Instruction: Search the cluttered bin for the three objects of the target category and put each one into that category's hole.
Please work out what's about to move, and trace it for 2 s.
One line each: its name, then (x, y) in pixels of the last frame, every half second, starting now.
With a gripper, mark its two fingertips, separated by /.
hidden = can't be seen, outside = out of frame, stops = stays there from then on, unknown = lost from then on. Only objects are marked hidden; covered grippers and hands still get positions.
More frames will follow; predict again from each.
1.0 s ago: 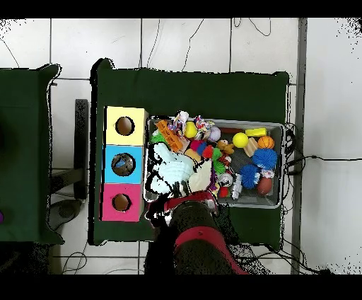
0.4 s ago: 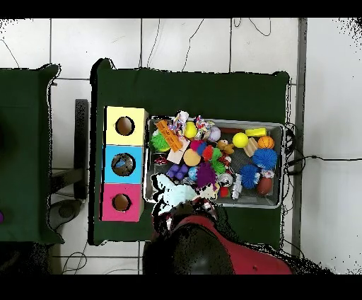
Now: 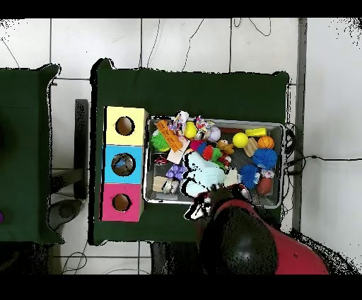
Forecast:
light blue and cream cloth toy: (208, 177) (239, 163) (239, 168) stops
gripper: (219, 184)/(219, 184) (252, 171)/(252, 171) (251, 173)/(251, 173) (242, 174)/(242, 174) (236, 181)/(236, 181)

